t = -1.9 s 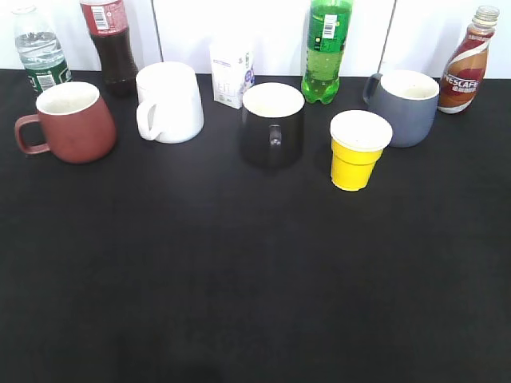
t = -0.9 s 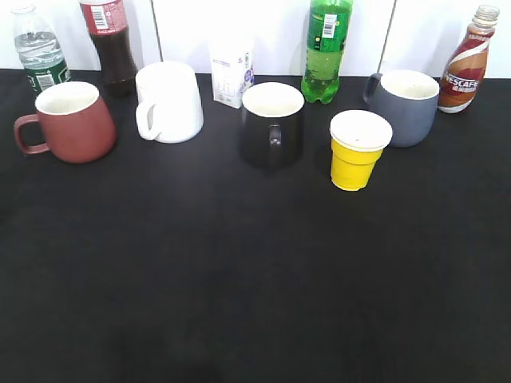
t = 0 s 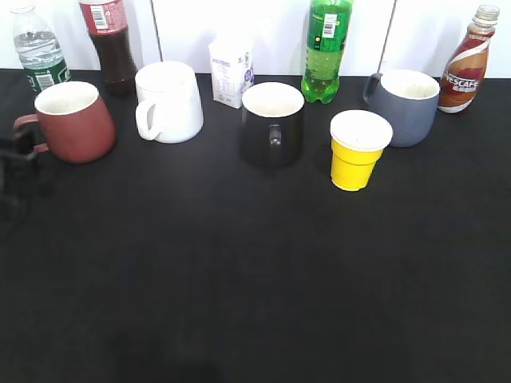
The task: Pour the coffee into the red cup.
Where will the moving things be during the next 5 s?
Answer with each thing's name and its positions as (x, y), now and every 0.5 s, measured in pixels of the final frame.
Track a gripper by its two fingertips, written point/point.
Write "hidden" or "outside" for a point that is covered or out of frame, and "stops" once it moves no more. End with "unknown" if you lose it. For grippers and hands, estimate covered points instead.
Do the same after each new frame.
red mug: (71, 123) (68, 120) (64, 141) (120, 187) (139, 197) (139, 196) stops
Nescafe coffee bottle: (468, 64) (468, 64) (468, 64) (468, 64) (468, 64) (468, 64) (468, 64) (471, 63) (475, 55) (489, 27) (401, 7)
robot's left gripper: outside/(28, 140) (30, 128)/(36, 128) (11, 123)/(16, 123) (101, 153)/(105, 156) (116, 155)/(120, 158) stops
robot's right gripper: outside outside outside outside outside (503, 97)/outside (488, 84)/outside (460, 82)/(500, 77) (444, 74)/(481, 69) (439, 72)/(469, 66) outside

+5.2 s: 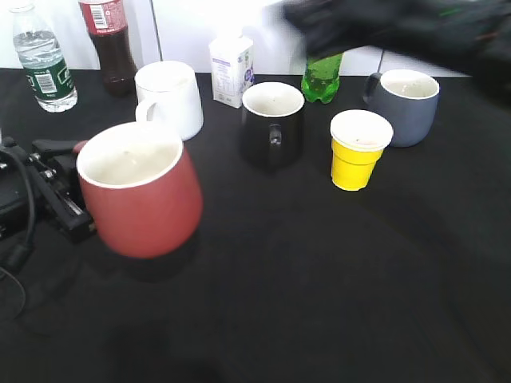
red mug: (137, 189) (138, 191) (147, 201) (153, 185) (153, 182) stops
Nescafe coffee bottle: (321, 2) (222, 27) (203, 35) (205, 46) (209, 47) (211, 49) stops
robot's left gripper: (115, 147)/(119, 150) (117, 146)/(121, 149) (128, 140)/(132, 144) (132, 135)/(137, 140) (131, 131)/(136, 135) stops
robot's right gripper: (283, 12)/outside (191, 66)/(216, 23) (178, 79)/(194, 26) (201, 75)/(205, 18) (211, 63)/(207, 7) (214, 59)/(208, 3) stops

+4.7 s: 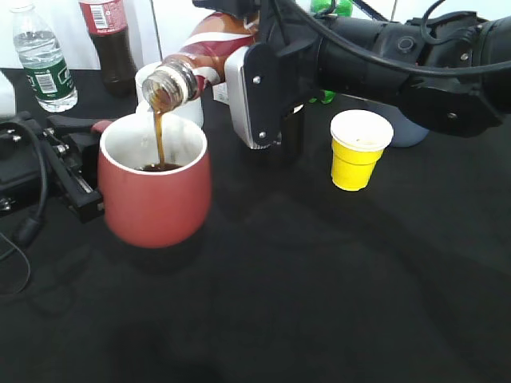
red mug: (153, 180) (153, 180) (153, 180) (154, 181) (154, 181) (145, 168) (123, 138) (97, 107) (30, 112) (71, 105) (77, 106)
Nescafe coffee bottle: (211, 52) (211, 53) (211, 53) (211, 54) (211, 54) (215, 48) (224, 33) (232, 19) stops
robot's left gripper: (129, 128)/(134, 132) (129, 128)/(134, 132) (129, 128)/(134, 132) (129, 128)/(134, 133) (129, 129)/(134, 134) (129, 129)/(134, 134) (122, 114)/(128, 118) (65, 79)/(71, 81) outside (39, 95)/(44, 96) (40, 94)/(58, 94)
robot's right gripper: (215, 58)/(206, 3) (216, 57)/(206, 3) (216, 57)/(205, 3) (216, 57)/(205, 3) (216, 56)/(205, 3) (216, 56)/(205, 3) (201, 56)/(221, 5) (188, 34)/(224, 14) (191, 37)/(227, 16) stops

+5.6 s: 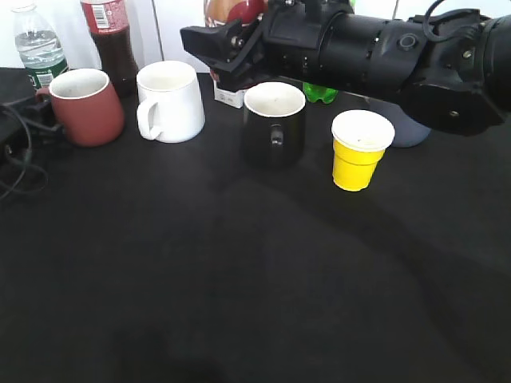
Nescafe coffee bottle: (236, 22) (258, 13) hidden (495, 16) (465, 33) (455, 50) (454, 54) stops
robot's left gripper: (40, 105)/(58, 105) (7, 129)/(29, 129) outside outside outside outside outside outside outside outside outside
robot's right gripper: (192, 39)/(229, 18) (200, 42)/(236, 23) outside (480, 17)/outside (436, 54)/(466, 48) (427, 70)/(456, 62) (427, 75)/(461, 66) (442, 78)/(477, 70) (475, 61)/outside (450, 82)/(500, 63) (497, 166)/outside

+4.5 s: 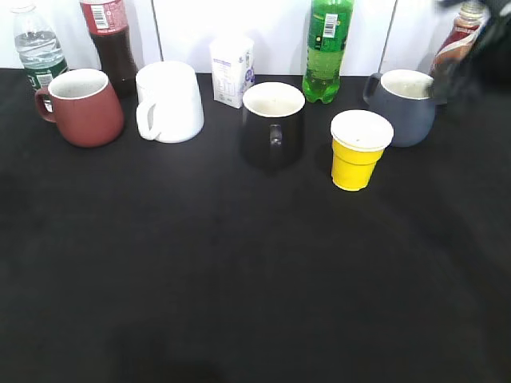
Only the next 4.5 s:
robot's right gripper: (445, 91)/(495, 72) (506, 167)/outside outside outside outside outside stops

